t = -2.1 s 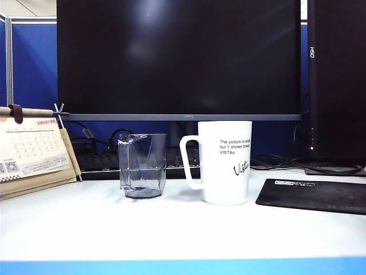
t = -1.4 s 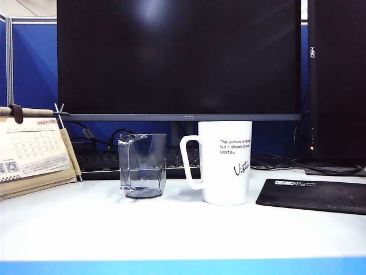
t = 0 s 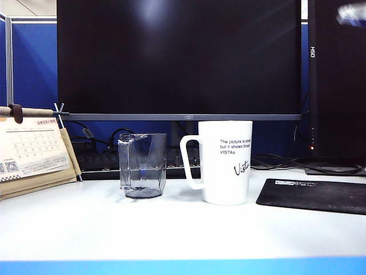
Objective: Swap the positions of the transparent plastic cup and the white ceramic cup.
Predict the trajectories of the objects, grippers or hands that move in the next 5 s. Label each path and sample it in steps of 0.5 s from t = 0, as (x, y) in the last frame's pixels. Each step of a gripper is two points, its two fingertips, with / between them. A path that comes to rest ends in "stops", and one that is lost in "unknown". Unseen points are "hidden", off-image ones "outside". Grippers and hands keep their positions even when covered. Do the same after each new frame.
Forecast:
white ceramic cup: (221, 162) (221, 162) (221, 162) (221, 162) (221, 162) (221, 162) (224, 161) (229, 159) (231, 158) (236, 156) (237, 153)
robot's left gripper: outside outside (34, 112)/(52, 87) (48, 149)/(68, 134) (53, 155)/(74, 138) (54, 149)/(77, 131) (53, 149)/(76, 131) (53, 150)/(76, 132) (52, 150)/(75, 133) (53, 147)/(76, 130) (54, 141)/(75, 126)
robot's right gripper: outside/(348, 4) outside (171, 14)/(183, 44) (152, 105)/(175, 126) (159, 117)/(183, 131) (167, 122)/(191, 133) (173, 148)/(198, 155) (184, 153)/(207, 158) (184, 164)/(201, 167) (200, 146)/(201, 146) (199, 148)/(200, 148)

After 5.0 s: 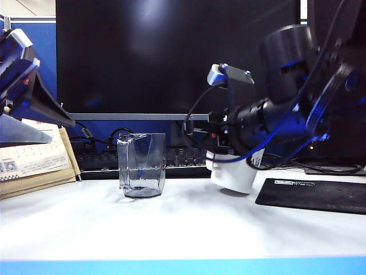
white ceramic cup: (237, 155) (243, 121) (205, 81) (131, 60) (86, 81) (62, 102) (49, 123) (73, 156) (69, 158) (72, 160) (62, 161)
robot's left gripper: (55, 141)/(76, 126) (32, 140)/(56, 128) outside outside outside outside outside outside outside outside outside
robot's right gripper: (199, 148)/(200, 148) (208, 110)/(210, 110) (165, 70)/(166, 70) (87, 13)/(88, 14) (24, 27)/(26, 28) (2, 63)/(3, 64) outside (17, 141)/(19, 141) (15, 148)/(16, 148) (22, 155)/(24, 155) (3, 153)/(5, 153)

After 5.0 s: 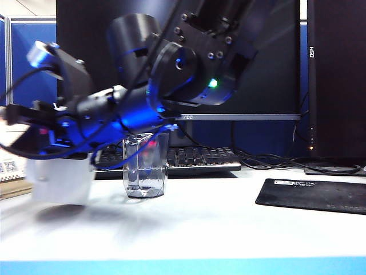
white ceramic cup: (62, 161) (60, 162) (63, 166) (97, 159) (92, 159) (82, 160) (79, 161) stops
transparent plastic cup: (146, 165) (146, 165) (148, 165) (157, 164) stops
robot's left gripper: outside outside outside outside/(1, 120) outside/(2, 119) outside/(4, 116) outside/(10, 111) (23, 91)/(34, 68) (78, 82)/(90, 62) (139, 113)/(153, 97) (156, 126)/(171, 109)
robot's right gripper: (6, 153)/(8, 153) (5, 162)/(10, 162) (1, 190)/(24, 196) (56, 181)/(84, 190) (41, 179)/(77, 192) (61, 159)/(72, 164) (58, 171)/(80, 180) (73, 87)/(95, 100) outside outside outside

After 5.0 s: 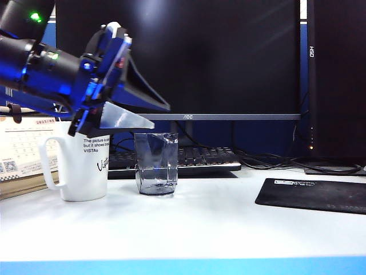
transparent plastic cup: (157, 164) (157, 164) (157, 164) (155, 163) (155, 163) (155, 163) (161, 162) (162, 162) (161, 162) (160, 162) (171, 158)
robot's left gripper: (155, 126)/(169, 109) (167, 146)/(186, 134) (176, 143)/(195, 131) (178, 158)/(197, 148) (169, 173)/(188, 165) (164, 161)/(183, 154) (167, 152)/(186, 146) (174, 155)/(193, 148) (189, 152)/(209, 145) (191, 159)/(204, 155) (198, 144)/(199, 144)

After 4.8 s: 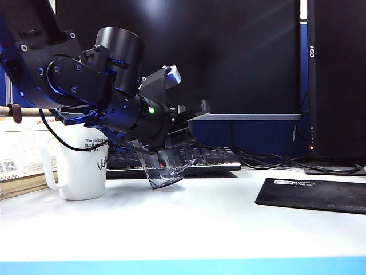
transparent plastic cup: (161, 157) (191, 160) (198, 163) (201, 165) (213, 165) (229, 163) stops
robot's left gripper: (197, 144)/(198, 144) (226, 141)/(227, 141) (239, 160)/(248, 155) (229, 175)/(259, 160) (223, 195)/(266, 173) (218, 176)/(260, 156) (178, 100)/(202, 94) outside outside outside outside
robot's right gripper: outside outside outside outside outside outside outside outside outside (361, 75)/(361, 75) outside

